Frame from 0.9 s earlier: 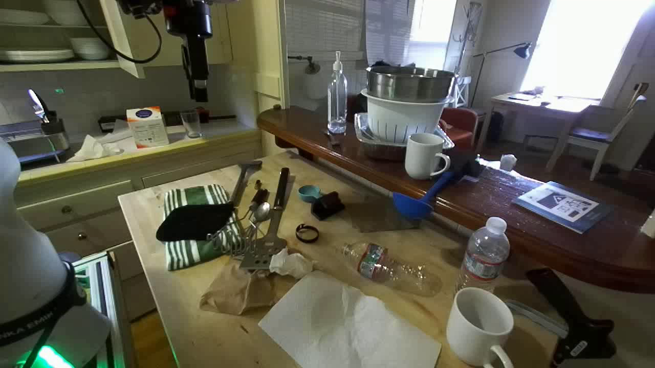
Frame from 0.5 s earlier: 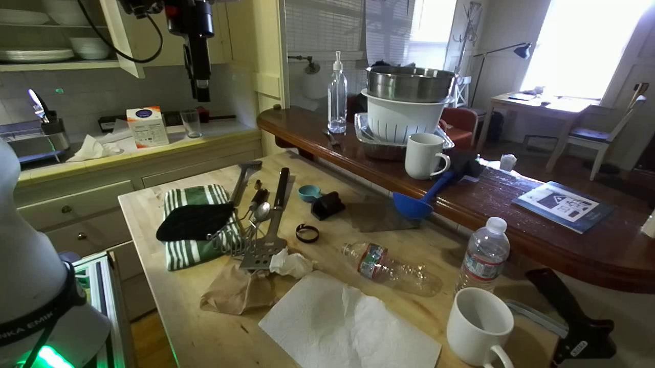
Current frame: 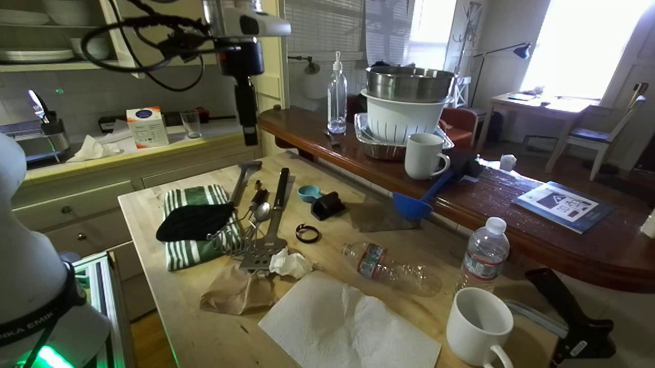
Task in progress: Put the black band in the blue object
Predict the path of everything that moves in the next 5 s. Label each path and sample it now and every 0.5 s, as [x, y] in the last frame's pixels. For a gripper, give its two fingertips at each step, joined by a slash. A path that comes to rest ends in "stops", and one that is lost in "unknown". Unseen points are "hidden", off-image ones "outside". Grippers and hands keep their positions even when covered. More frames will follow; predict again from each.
black band: [307, 233] [307, 233] [307, 233] [307, 233] [307, 233] [307, 233] [307, 233] [307, 231] [308, 222] [315, 200] [334, 180]
gripper: [253, 144]/[251, 130] [269, 176]/[267, 158] [290, 185]/[289, 166] [322, 224]/[322, 200] [321, 235]/[321, 211] [317, 239]/[317, 214] [309, 247]/[309, 229] [307, 245]/[307, 237] [308, 233]/[308, 232] [310, 207]/[310, 206] [331, 189]/[331, 188]

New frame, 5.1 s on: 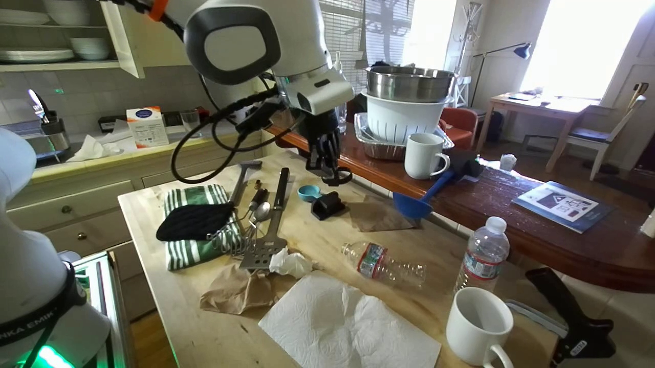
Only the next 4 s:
black band: [337, 177] [337, 179] [376, 173] [410, 175] [420, 185] [419, 198] stops
gripper: [334, 186]/[334, 185] [333, 189]/[333, 188] [373, 182]/[373, 182] [412, 186]/[412, 185] [421, 193]/[421, 193] [421, 201]/[421, 194] [421, 202]/[419, 179] [405, 156]/[401, 134] [333, 128]/[330, 118]

